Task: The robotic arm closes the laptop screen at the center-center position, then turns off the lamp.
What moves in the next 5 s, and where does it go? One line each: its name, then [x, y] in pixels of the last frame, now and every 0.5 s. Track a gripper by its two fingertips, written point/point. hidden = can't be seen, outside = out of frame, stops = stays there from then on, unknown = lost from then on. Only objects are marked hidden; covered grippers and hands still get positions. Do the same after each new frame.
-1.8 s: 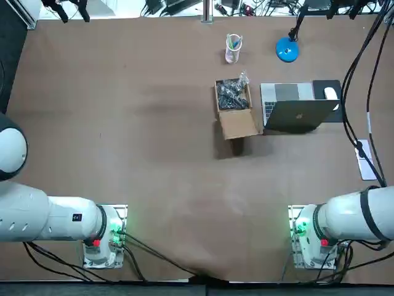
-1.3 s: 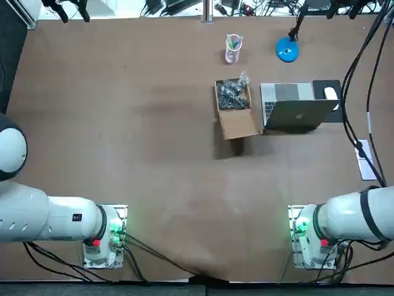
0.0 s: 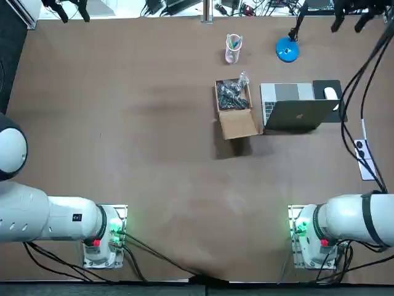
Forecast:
right gripper: [333, 31]/[357, 31] [331, 70]/[354, 70] [324, 86]/[347, 86] [321, 94]/[337, 94] [318, 104]/[323, 104] [311, 114]/[314, 114] [308, 113]/[311, 113] [305, 110]/[308, 110] [304, 101]/[307, 101] [300, 95]/[303, 95] [296, 88]/[299, 88]

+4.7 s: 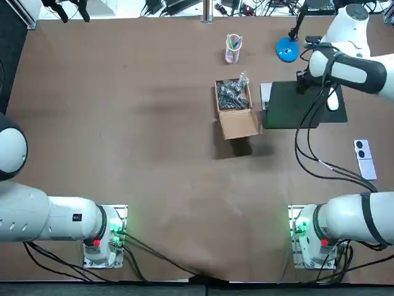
right gripper: [299, 93]/[302, 93] [295, 86]/[298, 86] [290, 86]/[293, 86] [288, 86]/[291, 86] [288, 78]/[291, 78] [289, 68]/[292, 68] [289, 62]/[292, 62] [289, 58]/[292, 58] [288, 54]/[291, 54] [286, 54]/[289, 54] [284, 54]/[287, 54]

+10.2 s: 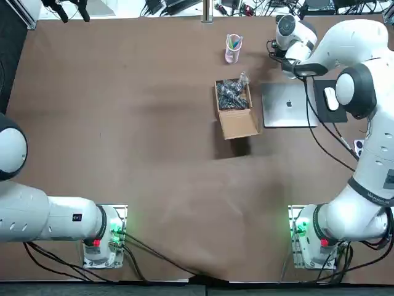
right gripper: [283, 55]/[285, 55] [283, 55]/[285, 55] [285, 55]/[288, 55] [285, 55]/[288, 55] [285, 54]/[288, 54] [286, 53]/[288, 53] [286, 53]/[289, 53] [286, 51]/[288, 51] [283, 43]/[285, 43] [283, 38]/[289, 39] [284, 33]/[293, 36]

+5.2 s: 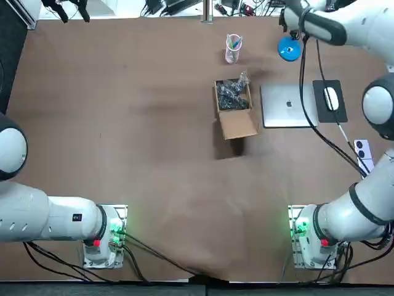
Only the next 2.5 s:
right gripper: [284, 31]/[294, 35] [296, 30]/[312, 32] [310, 29]/[332, 30] [325, 29]/[347, 30] stops

